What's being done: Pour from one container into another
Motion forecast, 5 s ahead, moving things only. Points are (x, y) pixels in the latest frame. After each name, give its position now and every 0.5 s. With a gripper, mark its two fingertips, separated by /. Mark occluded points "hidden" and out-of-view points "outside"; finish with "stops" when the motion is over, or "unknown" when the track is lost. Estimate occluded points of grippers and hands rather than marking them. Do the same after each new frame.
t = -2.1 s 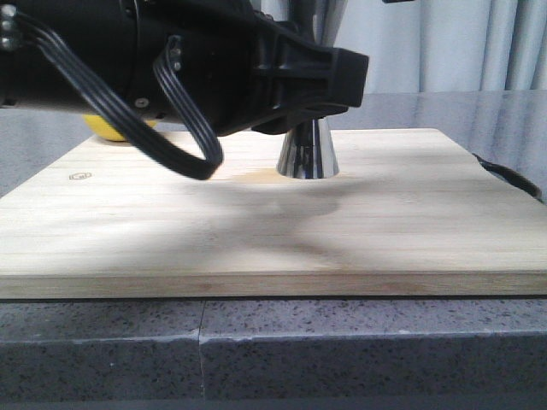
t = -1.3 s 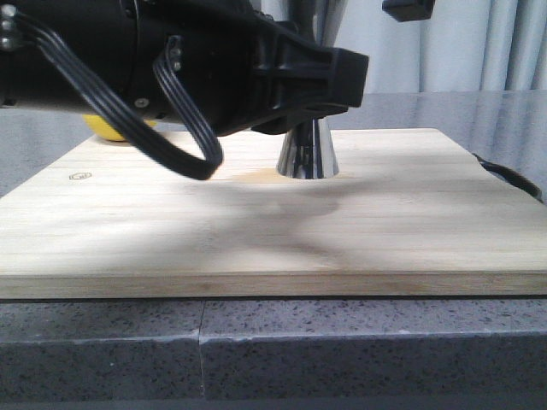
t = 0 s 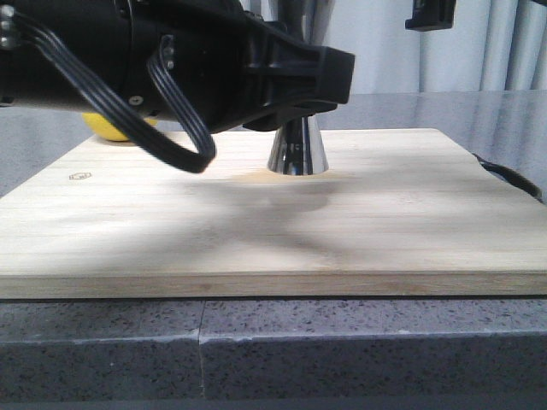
clear glass beaker: hidden hidden hidden hidden hidden hidden hidden (491, 112) (457, 111) (441, 130) (439, 135)
robot's right gripper: outside outside outside outside outside outside outside (468, 88)/(511, 77) (441, 90)/(482, 79) (427, 104)/(466, 92) (426, 109)/(465, 97)

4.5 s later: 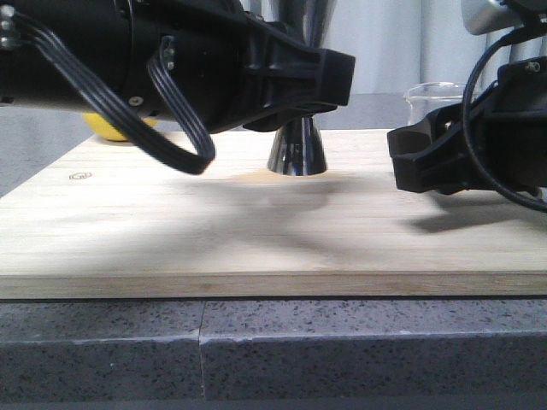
steel double-cone jigger: (298, 79) (298, 79) (298, 79) (298, 79) (298, 79) (268, 55) (207, 48) (159, 87) (142, 104) (145, 107) (148, 106)
clear glass beaker: (440, 131) (439, 136) (440, 140) stops
robot's left gripper: (327, 92)/(342, 93) (327, 92)/(342, 93) (327, 92)/(342, 93) (327, 92)/(342, 93) (327, 92)/(342, 93) (299, 76)/(314, 76) (235, 57)/(249, 57) (180, 100)/(193, 100) (170, 112)/(182, 113) (176, 117)/(188, 118) (178, 117)/(190, 119)
robot's right gripper: (427, 104)/(466, 92) (426, 109)/(465, 97) (425, 112)/(465, 101) (416, 118)/(472, 102) (412, 114)/(478, 96) outside outside outside stops

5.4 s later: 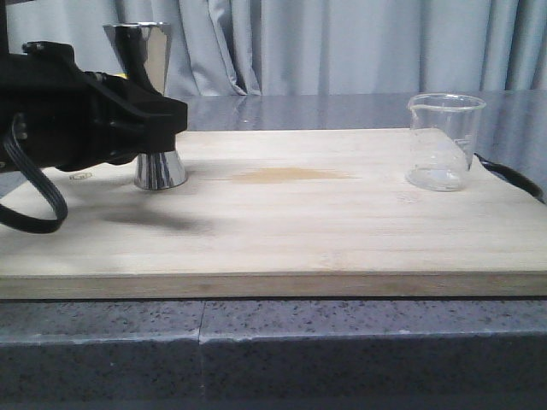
robot's left gripper: (180, 116)/(192, 118) (181, 116)/(192, 117) (181, 116)/(193, 117) (180, 116)/(194, 117) (170, 109)/(206, 113) (161, 110)/(212, 115) (147, 107)/(199, 111) (115, 92)/(169, 88) (41, 15)/outside outside outside

